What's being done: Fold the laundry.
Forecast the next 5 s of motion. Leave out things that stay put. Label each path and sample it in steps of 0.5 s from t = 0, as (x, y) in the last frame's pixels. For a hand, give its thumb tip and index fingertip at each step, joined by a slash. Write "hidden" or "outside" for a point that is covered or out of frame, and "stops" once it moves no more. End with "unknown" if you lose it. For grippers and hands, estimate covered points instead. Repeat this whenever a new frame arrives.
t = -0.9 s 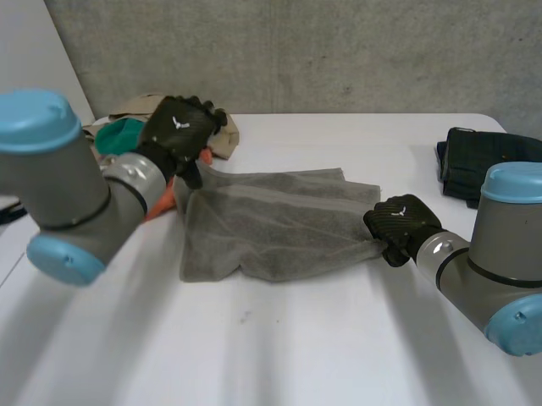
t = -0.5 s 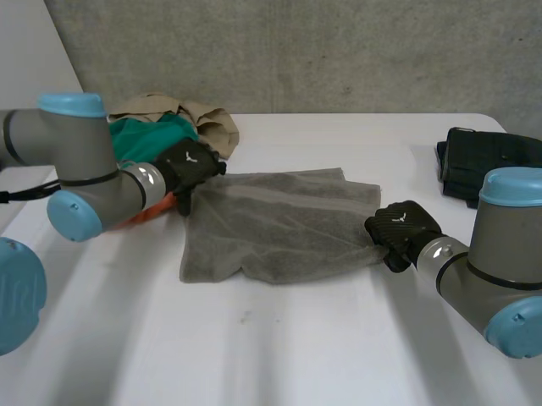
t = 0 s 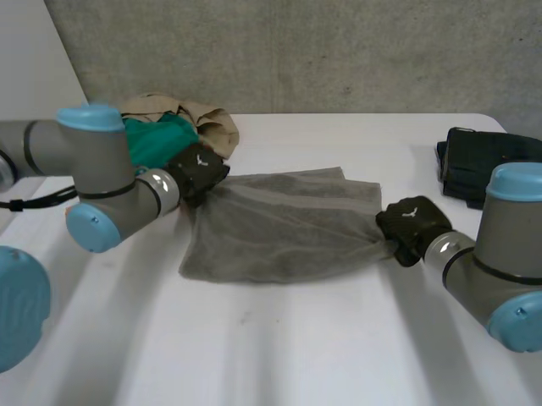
grey towel: (279, 223) (257, 212) (235, 200) (234, 178) (284, 223) (284, 242) (280, 253) (279, 197) (288, 100) (286, 162) (284, 224)
left robot hand: (202, 198)/(216, 184) (185, 153)/(196, 136) (169, 108)/(176, 88) (174, 83)/(193, 55) (157, 154)/(163, 132) (168, 198)/(174, 180) (172, 217)/(179, 202) (158, 158)/(167, 144) (140, 82)/(149, 65) (140, 176)/(160, 145) (140, 271)/(170, 225)
right robot hand: (396, 253)/(387, 237) (354, 190)/(349, 142) (313, 128)/(311, 47) (326, 283)/(326, 230) (401, 172)/(389, 157) (397, 243)/(383, 206) (389, 266)/(376, 230) (398, 177)/(390, 159) (435, 77)/(429, 56) (431, 165)/(426, 148) (427, 253)/(422, 240)

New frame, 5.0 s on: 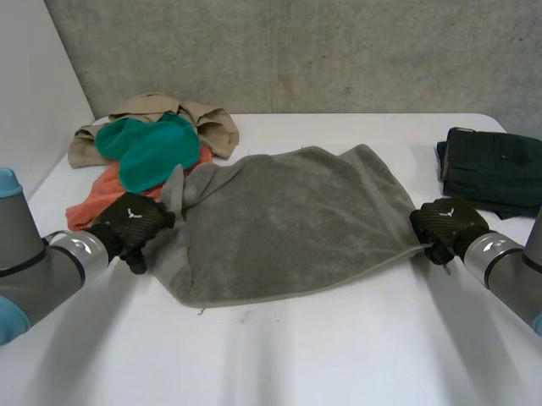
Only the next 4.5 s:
grey towel: (284, 224) (290, 223) (318, 214) (318, 127) (322, 209) (327, 255) (329, 226) (326, 162) (326, 195) (326, 229)
left robot hand: (140, 271)/(170, 225) (161, 256)/(179, 238) (69, 184)/(80, 166) (103, 19)/(112, 5) (121, 214)/(132, 195) (135, 290)/(145, 270) (134, 209)/(141, 193) (120, 165)/(126, 148) (134, 189)/(142, 173) (147, 212)/(157, 197)
right robot hand: (427, 253)/(422, 240) (431, 253)/(426, 241) (539, 202)/(537, 182) (534, 42)/(531, 21) (529, 206)/(524, 189) (521, 276)/(512, 261) (521, 210)/(512, 193) (540, 151)/(536, 133) (518, 170)/(510, 153) (494, 189)/(485, 174)

